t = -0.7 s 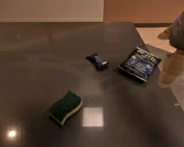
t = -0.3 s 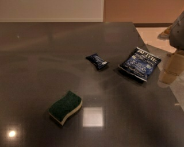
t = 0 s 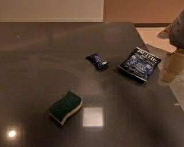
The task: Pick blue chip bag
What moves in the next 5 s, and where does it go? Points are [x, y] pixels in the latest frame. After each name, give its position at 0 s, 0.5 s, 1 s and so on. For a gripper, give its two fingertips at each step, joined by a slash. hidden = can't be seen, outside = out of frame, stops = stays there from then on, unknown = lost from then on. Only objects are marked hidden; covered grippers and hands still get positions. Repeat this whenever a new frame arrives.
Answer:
blue chip bag: [140, 64] [140, 64] [140, 64] [140, 64] [140, 64] [140, 64] [140, 63] [141, 63] [139, 60] [136, 53] [133, 42]
robot gripper: [158, 36]/[163, 84] [155, 35]/[164, 78] [151, 34]/[164, 71] [146, 35]/[164, 67] [140, 40]/[160, 69] [136, 46]/[155, 71] [135, 49]/[151, 69] [135, 53]/[147, 67] [136, 53]/[143, 61] [136, 47]/[140, 52] [133, 34]/[136, 41]

